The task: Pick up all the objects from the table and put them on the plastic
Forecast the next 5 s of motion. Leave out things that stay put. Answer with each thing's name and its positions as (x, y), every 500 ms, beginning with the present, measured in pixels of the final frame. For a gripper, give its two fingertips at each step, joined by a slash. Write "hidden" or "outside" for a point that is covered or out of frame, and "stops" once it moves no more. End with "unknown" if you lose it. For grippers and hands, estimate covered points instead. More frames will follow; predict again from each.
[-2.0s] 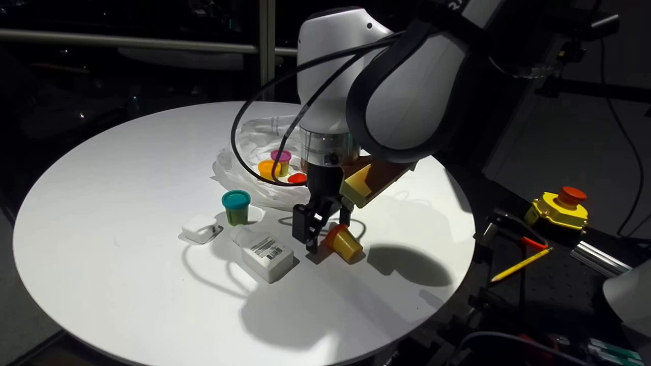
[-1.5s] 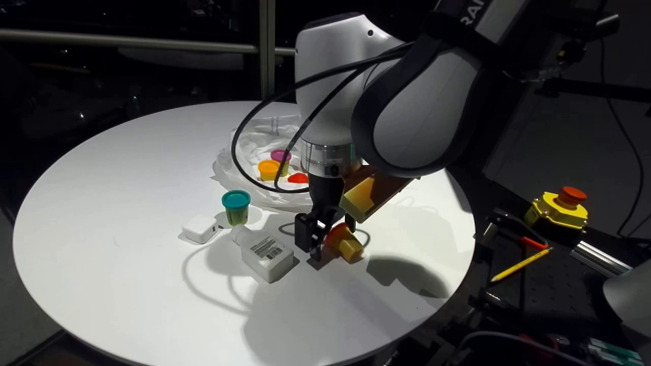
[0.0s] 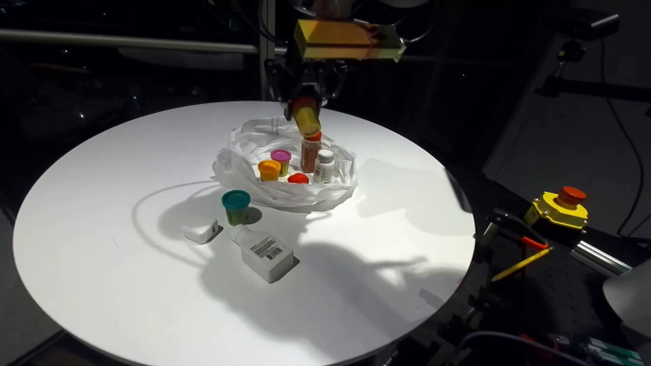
yellow tub with red lid: (305, 116) (297, 145) (295, 158) (296, 164) (297, 169) stops
green tub with teal lid: (236, 207) (236, 207) (236, 207) (236, 207) (236, 207) (236, 207) (236, 207) (236, 207) (240, 207) (228, 179) (244, 137)
gripper: (313, 114)/(289, 117) (305, 140)/(283, 142) (298, 152)/(277, 154) (301, 136)/(273, 141) (277, 119)/(236, 129) (255, 166)/(205, 181) (266, 177)/(223, 195) (259, 187)/(217, 206) (254, 198)/(228, 210) (237, 183)/(212, 193) (258, 118)/(234, 122)

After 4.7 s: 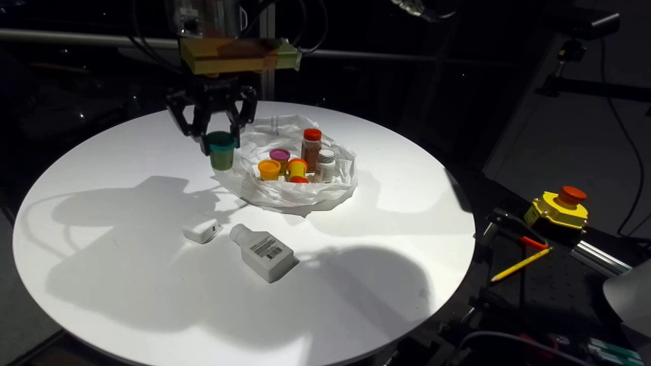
green tub with teal lid: (221, 150) (264, 126) (263, 132) (259, 140) (253, 153) (249, 162) (249, 162) hidden hidden (249, 162) (249, 162)
white bottle with barcode: (263, 253) (263, 253) (263, 253) (263, 253) (263, 253) (263, 253) (263, 253) (263, 253) (264, 253) (268, 207) (280, 156)
gripper: (236, 145)/(209, 152) (276, 120)/(254, 124) (283, 135)/(263, 139) (270, 136)/(250, 140) (267, 131)/(236, 136) (265, 127)/(227, 133) (258, 181)/(216, 198) (261, 219)/(223, 249) (259, 231)/(236, 251) (265, 207)/(250, 218) (269, 123)/(253, 128)

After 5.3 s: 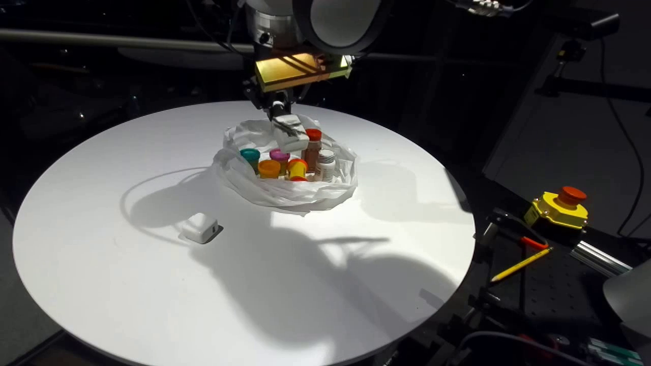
white bottle with barcode: (289, 130) (289, 146) (295, 155) (302, 162) stops
small white charger: (200, 229) (200, 229) (200, 229) (200, 229) (200, 229) (200, 229) (200, 229) (202, 227) (199, 188) (196, 140) (264, 124)
gripper: (285, 113)/(270, 117) (288, 129)/(274, 133) (292, 124)/(270, 131) (258, 108)/(211, 122) (232, 168)/(189, 197) (213, 195)/(184, 231) (213, 210)/(191, 247) (216, 209)/(197, 240) (210, 210)/(198, 229) (201, 137)/(184, 153) (272, 120)/(257, 131)

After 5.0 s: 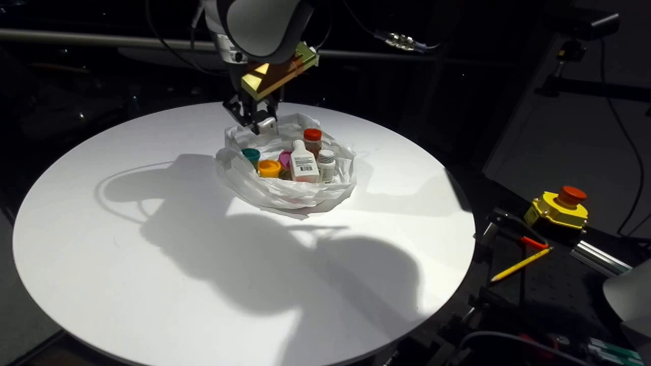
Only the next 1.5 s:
small white charger: (264, 124) (273, 151) stops
gripper: (272, 120)/(257, 131) (292, 107)/(265, 124) (292, 41)/(253, 58) (327, 20)/(281, 42)

